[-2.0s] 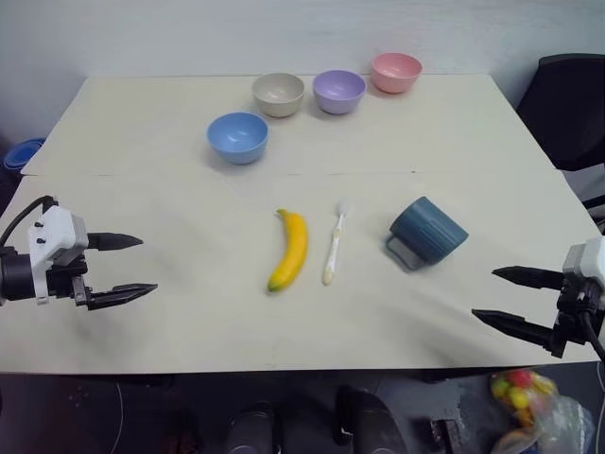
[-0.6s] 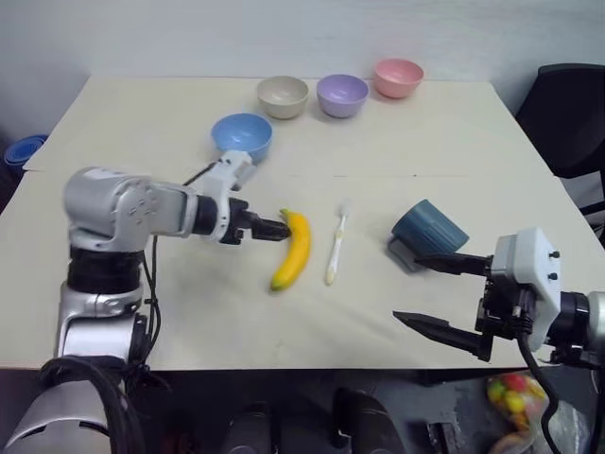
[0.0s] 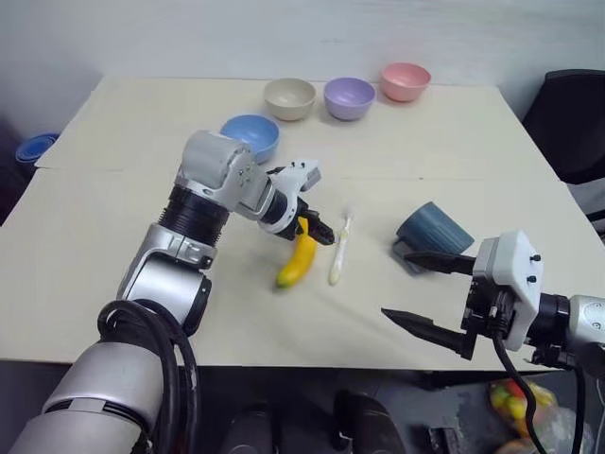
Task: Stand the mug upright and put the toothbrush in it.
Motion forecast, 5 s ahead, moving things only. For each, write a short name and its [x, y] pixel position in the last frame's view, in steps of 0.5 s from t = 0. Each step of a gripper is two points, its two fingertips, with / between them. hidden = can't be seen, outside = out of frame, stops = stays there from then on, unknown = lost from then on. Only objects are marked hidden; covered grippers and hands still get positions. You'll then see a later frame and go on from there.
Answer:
yellow banana: [302, 253] [305, 252] [305, 248] [304, 243] [272, 236] [183, 246] [94, 257] hidden hidden hidden hidden
dark teal mug: [434, 238] [440, 240] [440, 240] [440, 240] [433, 237] [430, 236] [427, 236] [430, 236] [428, 235] [427, 235] [385, 232]
left gripper: [317, 227]/[334, 241] [302, 233]/[320, 239] [301, 237]/[321, 245] [297, 241]/[316, 249] [263, 236]/[282, 243] [169, 232]/[187, 237] [75, 228]/[93, 231] [113, 170]/[123, 183] [188, 199]/[190, 233] [263, 227]/[257, 284] [246, 224]/[249, 281]
right gripper: [403, 256]/[381, 309] [403, 257]/[377, 308] [405, 255]/[377, 306] [406, 252]/[378, 303] [402, 248]/[374, 298] [388, 247]/[366, 297] [373, 247]/[358, 295] [379, 245]/[365, 285] [385, 244]/[377, 277] [390, 243]/[390, 269] [355, 242]/[355, 260]

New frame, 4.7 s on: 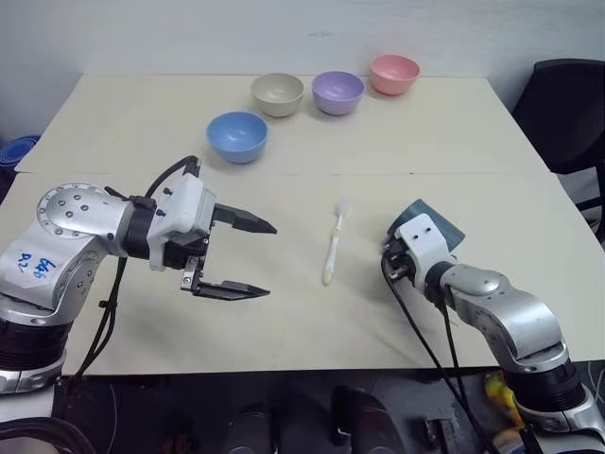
yellow banana: hidden hidden hidden [48, 283] [46, 283] [49, 282] [50, 282] [44, 285] [46, 283] [47, 281] [36, 288]
dark teal mug: [424, 236] [359, 229] [293, 223] [247, 217] [264, 211] [261, 211] [261, 211] [257, 212] [258, 211] [260, 211] [250, 213]
white and yellow toothbrush: [335, 243] [328, 242] [320, 242] [314, 241] [314, 241] [315, 241] [312, 241] [301, 240] [321, 213] [342, 185] [295, 136]
left gripper: [277, 232]/[270, 292] [226, 219]/[235, 274] [175, 206]/[199, 256] [139, 192]/[173, 237] [158, 183]/[186, 226] [185, 199]/[203, 247] [215, 219]/[222, 275] [218, 216]/[223, 273] [198, 191]/[212, 244] [178, 167]/[202, 215] [160, 159]/[189, 203]
right gripper: [390, 244]/[394, 265] [331, 240]/[329, 257] [272, 237]/[264, 250] [228, 232]/[212, 246] [245, 233]/[222, 259] [286, 231]/[263, 257] [324, 224]/[301, 239] [302, 234]/[289, 241] [322, 204]/[311, 210] [342, 173]/[333, 179] [292, 121]/[283, 126]

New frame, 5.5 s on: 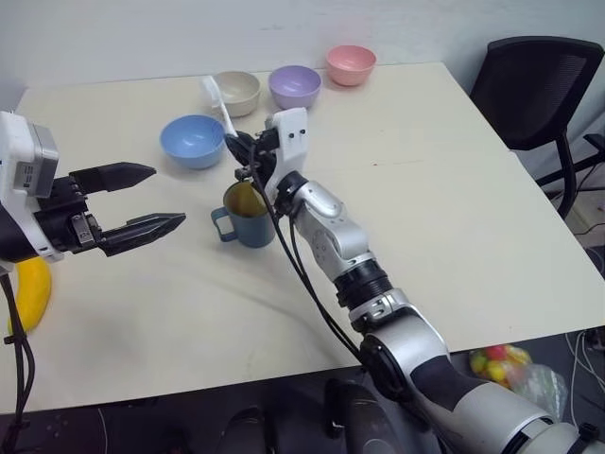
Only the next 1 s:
yellow banana: [31, 290] [40, 285] [51, 278]
dark teal mug: [248, 214] [255, 213] [265, 211]
white and yellow toothbrush: [235, 144] [247, 167] [260, 181]
left gripper: [156, 171]/[186, 216] [161, 178]/[189, 222] [161, 195]/[187, 236]
right gripper: [234, 131]/[224, 136] [258, 144]/[237, 164] [309, 163]/[287, 200]

